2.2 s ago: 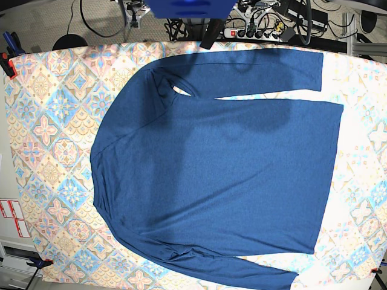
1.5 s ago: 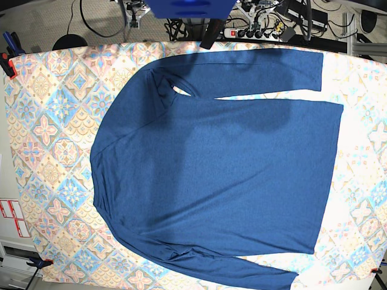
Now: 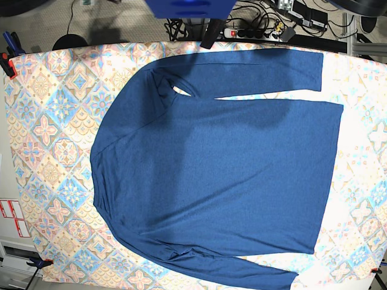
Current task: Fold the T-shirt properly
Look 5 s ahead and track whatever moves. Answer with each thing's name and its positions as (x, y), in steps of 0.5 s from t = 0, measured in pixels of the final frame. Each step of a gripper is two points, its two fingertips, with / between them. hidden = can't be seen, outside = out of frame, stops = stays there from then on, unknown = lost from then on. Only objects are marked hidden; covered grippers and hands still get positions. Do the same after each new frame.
robot's left gripper: (279, 1)/(279, 1) (292, 22)/(291, 22) (315, 40)/(308, 44) (312, 48)/(307, 54) (310, 48)/(305, 55) (310, 53)/(305, 60) (301, 58)/(301, 58) (311, 59)/(311, 59) (316, 60)/(316, 60) stops
robot's right gripper: outside (76, 12)/(76, 12) (73, 33)/(73, 33) (73, 38)/(73, 38) (73, 40)/(73, 40) (73, 40)/(73, 40) (74, 40)/(74, 40) (101, 46)/(96, 46) (115, 79)/(104, 79) (129, 105)/(117, 104) (128, 100)/(117, 97)

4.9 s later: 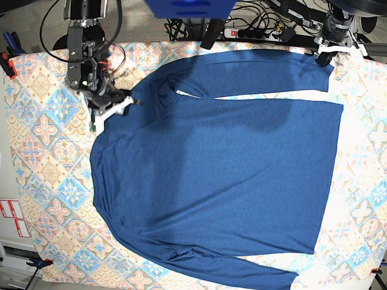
blue long-sleeved T-shirt: (218, 164) (218, 164) (216, 171) (217, 177) (219, 184) stops
robot's left gripper: (316, 63)/(316, 63) (316, 63)/(316, 64) (323, 82)/(323, 82) (333, 126)/(333, 126) (337, 122)/(336, 123) (331, 116)/(330, 117) (327, 104)/(323, 110) (323, 104)/(318, 110) (327, 95)/(325, 102) (330, 110)/(330, 118) (324, 104)/(324, 112)
robot's right gripper: (128, 103)/(117, 101) (122, 99)/(121, 98) (109, 108)/(108, 108) (107, 128)/(107, 128) (110, 128)/(110, 128) (109, 144)/(109, 144) (111, 139)/(111, 139) stops

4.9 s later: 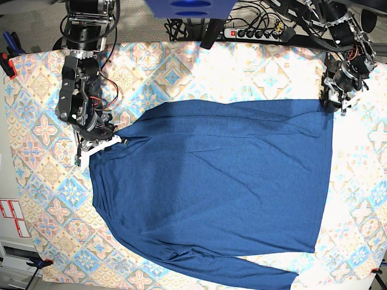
blue long-sleeved T-shirt: (217, 182) (217, 182) (217, 182) (217, 182) (219, 178) (222, 176) (222, 188) (222, 196) stops
robot's left gripper: (325, 105)/(325, 113) (324, 99)/(325, 108) (315, 116)/(316, 124) (310, 116)/(310, 116) (322, 98)/(322, 99) (337, 89)/(337, 90) (337, 143)/(337, 144) (333, 164)/(333, 164) (326, 155)/(326, 155) (328, 135)/(330, 146) (323, 132)/(326, 144)
robot's right gripper: (112, 140)/(112, 140) (112, 140)/(112, 140) (113, 140)/(112, 140) (113, 140)/(112, 140) (113, 130)/(113, 130) (110, 118)/(110, 118) (111, 147)/(111, 147) (110, 169)/(110, 168) (113, 170)/(112, 169) (122, 162)/(114, 159) (116, 161)/(107, 158)

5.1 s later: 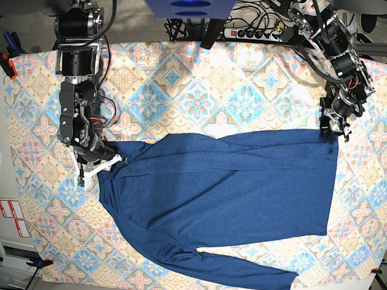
blue long-sleeved T-shirt: (222, 196) (222, 196) (222, 196) (222, 196) (223, 195) (222, 188) (218, 168) (215, 147) (213, 137) stops
robot's left gripper: (323, 130)/(325, 141) (313, 144)/(315, 155) (314, 146)/(314, 147) (314, 145)/(314, 146) (314, 145)/(314, 146) (319, 136)/(319, 137) (326, 114)/(326, 115) (322, 86)/(322, 87) (322, 76)/(322, 77) (324, 69)/(324, 78) (350, 78)/(349, 86)
robot's right gripper: (116, 161)/(107, 158) (117, 156)/(108, 153) (109, 145)/(97, 138) (111, 149)/(100, 140) (113, 153)/(107, 148) (108, 141)/(107, 140) (93, 118)/(92, 117) (85, 93)/(84, 92) (84, 81)/(83, 80) (84, 84)/(78, 76) (74, 105)/(68, 97)

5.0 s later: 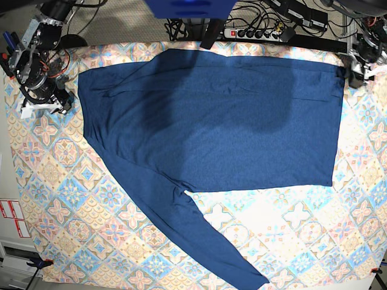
robot's left gripper: (350, 78)/(349, 86) (355, 142)/(353, 152) (345, 174)/(339, 183) (344, 166)/(338, 175) (333, 159)/(327, 168) (332, 153)/(325, 162) (318, 157)/(315, 159) (312, 154)/(312, 155) (312, 154)/(312, 154) (326, 150)/(314, 158) (332, 165)/(319, 175)
robot's right gripper: (74, 105)/(68, 97) (102, 148)/(93, 142) (110, 154)/(98, 151) (111, 153)/(99, 150) (111, 154)/(99, 151) (111, 149)/(99, 146) (111, 150)/(99, 147) (112, 151)/(99, 148) (108, 157)/(100, 155) stops

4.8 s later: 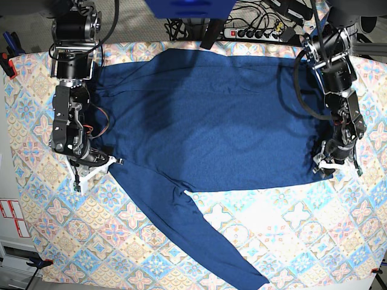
robot's left gripper: (332, 162)/(319, 172) (329, 161)/(317, 171) (326, 157)/(314, 168) (311, 156)/(311, 156) (316, 152)/(316, 153) (317, 149)/(316, 149) (317, 150)/(316, 150) (317, 150)/(316, 151) (317, 150)/(316, 150) (321, 153)/(320, 153) (322, 149)/(322, 149)
robot's right gripper: (110, 159)/(98, 156) (110, 159)/(98, 156) (110, 157)/(97, 154) (110, 158)/(98, 155) (121, 164)/(105, 163) (111, 165)/(91, 162) (113, 187)/(92, 183) (126, 172)/(106, 173) (120, 163)/(105, 163) (120, 161)/(120, 161) (117, 148)/(117, 148)

